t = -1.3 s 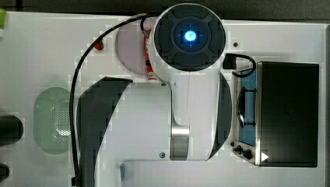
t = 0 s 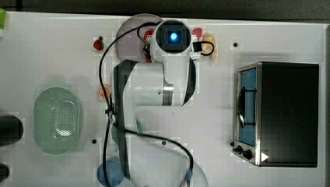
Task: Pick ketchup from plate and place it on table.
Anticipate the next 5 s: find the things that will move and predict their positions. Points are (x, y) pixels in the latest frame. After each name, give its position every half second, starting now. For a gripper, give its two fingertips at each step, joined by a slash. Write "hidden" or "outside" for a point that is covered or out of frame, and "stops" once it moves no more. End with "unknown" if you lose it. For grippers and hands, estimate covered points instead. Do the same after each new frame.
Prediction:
gripper: (174, 70)/(153, 56) (168, 62)/(146, 57) (167, 57)/(146, 55) (167, 53)/(146, 50) (165, 47)/(148, 45) (164, 49)/(149, 47) (170, 56)/(154, 54) (177, 62)/(157, 59) (178, 102)/(161, 97) (185, 110)/(169, 104) (186, 107)/(166, 99)

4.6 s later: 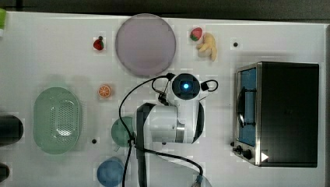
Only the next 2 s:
gripper: (187, 109)/(168, 102) (187, 106)/(166, 98) (191, 109)/(171, 91) (205, 95)/(181, 67) (200, 108)/(175, 81)

